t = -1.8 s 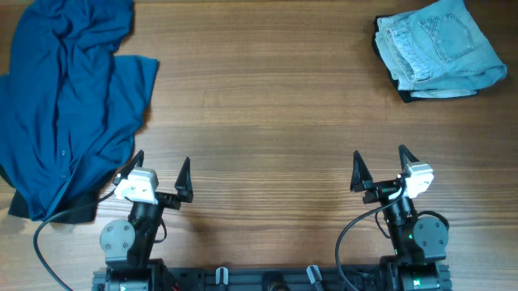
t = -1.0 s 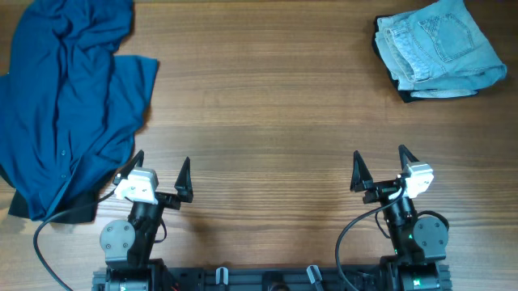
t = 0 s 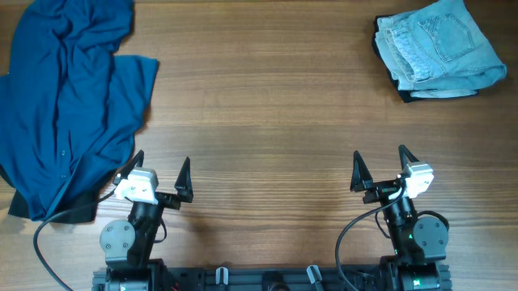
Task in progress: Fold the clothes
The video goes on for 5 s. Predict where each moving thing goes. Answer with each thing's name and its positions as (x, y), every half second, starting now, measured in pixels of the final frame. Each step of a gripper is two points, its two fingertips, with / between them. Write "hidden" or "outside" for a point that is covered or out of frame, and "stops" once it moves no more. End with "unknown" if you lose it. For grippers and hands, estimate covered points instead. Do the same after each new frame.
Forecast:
blue polo shirt: (70, 103) (70, 103) (70, 103) (70, 103) (70, 103) (70, 103) (70, 103) (70, 103) (70, 103) (70, 103) (80, 92)
robot's left gripper: (143, 151)/(186, 158) (143, 151)/(186, 158) (143, 151)/(186, 158) (143, 151)/(186, 158) (141, 150)/(184, 156) (132, 119)/(176, 121) (132, 91)/(176, 95) (121, 59)/(162, 58) (126, 83)/(156, 84) (129, 96)/(154, 99) (143, 104)/(144, 104)
robot's right gripper: (357, 155)/(399, 148) (357, 155)/(399, 148) (357, 155)/(399, 148) (360, 153)/(403, 149) (360, 151)/(405, 142) (347, 111)/(391, 97) (329, 82)/(367, 70) (326, 84)/(363, 73) (326, 89)/(362, 81) stops

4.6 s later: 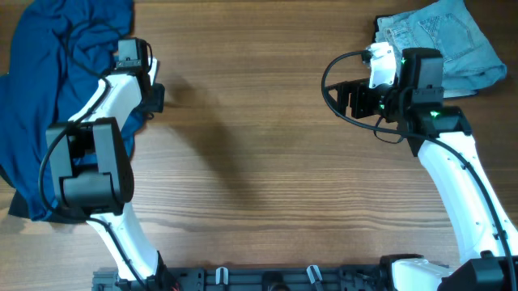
blue polo shirt: (70, 103) (83, 89) (96, 75) (126, 66) (182, 66) (214, 75) (228, 82) stops
robot's left gripper: (131, 98)/(154, 102) (144, 104)/(144, 104) (154, 43)/(154, 43) outside outside (360, 30)/(363, 31) (254, 24)/(299, 33) (166, 105)/(206, 101) (154, 129)/(183, 115) (138, 121)/(159, 107) (146, 125)/(151, 121)
robot's right gripper: (325, 91)/(361, 83) (325, 91)/(361, 83) (326, 87)/(361, 84) (340, 87)/(372, 93) (379, 86)/(408, 100) (416, 91)/(441, 111) (408, 92)/(433, 108) (342, 98)/(375, 104) stops

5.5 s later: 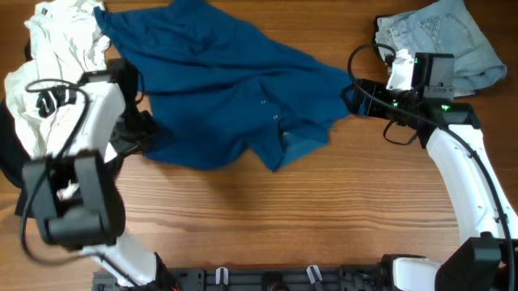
blue polo shirt: (228, 87) (222, 98) (219, 103) (219, 106) (219, 109) (231, 104) (245, 96) (248, 95) (248, 95) (249, 100) (245, 111)
robot's left gripper: (144, 152)/(144, 152) (128, 158)/(128, 158) (153, 186)/(153, 186) (136, 165)/(166, 154) (137, 109)/(168, 96) (124, 93)/(157, 77) (130, 72)/(161, 59) (137, 90)/(161, 79) (147, 103)/(163, 95) (155, 105)/(155, 105) (143, 154)/(143, 154)
robot's right gripper: (344, 92)/(378, 98) (345, 91)/(378, 98) (347, 100)/(379, 110) (347, 108)/(374, 123) (334, 113)/(337, 114) (355, 48)/(355, 48) (372, 20)/(406, 34) (358, 39)/(393, 51) (356, 49)/(389, 61) (354, 60)/(384, 72) (332, 69)/(362, 77)

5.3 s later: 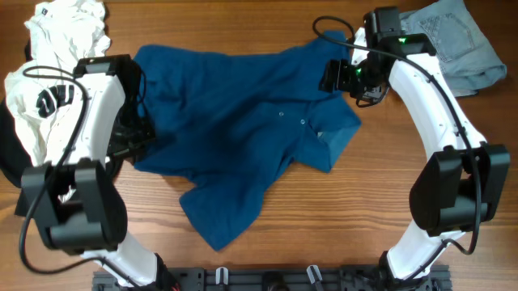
blue polo shirt: (240, 124) (233, 130) (230, 130) (241, 123) (259, 110) (265, 107) (266, 107) (266, 107) (268, 112) (270, 117) (267, 120)
robot's left gripper: (134, 163)/(134, 163) (110, 161)/(139, 150) (107, 114)/(142, 97) (107, 108)/(142, 89) (113, 102)/(148, 83) (124, 91)/(155, 76) (148, 136)/(157, 132) (153, 149)/(163, 145) (177, 193)/(187, 187) (196, 217)/(200, 215) (179, 192)/(216, 176)
robot's right gripper: (320, 87)/(352, 94) (316, 107)/(349, 115) (316, 120)/(324, 121) (317, 100)/(323, 101) (353, 68)/(362, 71) (350, 53)/(384, 58) (328, 60)/(364, 63) (326, 60)/(361, 64) (324, 57)/(358, 62) stops

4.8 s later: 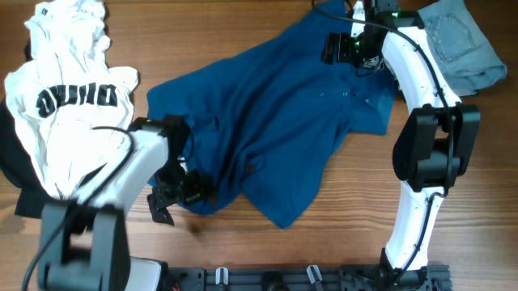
blue polo shirt: (269, 119) (265, 120) (265, 120) (265, 120) (265, 120) (265, 120) (257, 112) stops
robot's left gripper: (175, 223)/(212, 207) (166, 124)/(201, 109) (141, 120)/(175, 106) (146, 121)/(173, 110) (151, 124)/(175, 114) (163, 110)/(163, 109) (148, 56)/(150, 55) (122, 89)/(160, 76) (116, 137)/(153, 112) (136, 171)/(162, 144) (118, 171)/(133, 144)
robot's right gripper: (323, 55)/(358, 60) (322, 57)/(355, 62) (321, 59)/(355, 65) (321, 59)/(355, 65) (321, 59)/(355, 65) (321, 59)/(355, 64) (322, 59)/(355, 65) (314, 64)/(346, 72) (322, 85)/(360, 93) (316, 121)/(350, 130) (305, 125)/(339, 132)

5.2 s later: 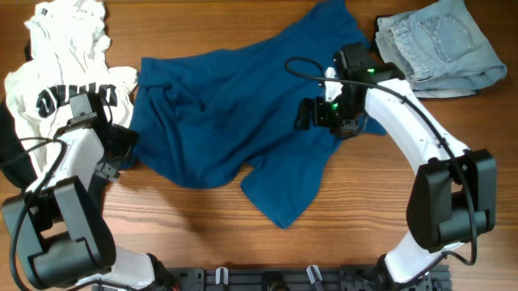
robot's left gripper: (116, 170)/(131, 144) (127, 175)/(143, 144) (129, 174)/(148, 142) (146, 165)/(169, 136) (137, 178)/(162, 150) (130, 166)/(144, 146) (138, 155)/(139, 154) (139, 153)/(139, 153) (139, 153)/(139, 152) (141, 157)/(141, 157) (118, 138)/(118, 137)
robot's right gripper: (294, 125)/(328, 130) (287, 114)/(320, 118) (288, 115)/(321, 121) (305, 118)/(342, 125) (305, 125)/(341, 132) (302, 136)/(338, 142) (298, 158)/(332, 161) (275, 210)/(306, 207) (286, 214)/(304, 214) (312, 199)/(313, 199) (365, 139)/(365, 139)

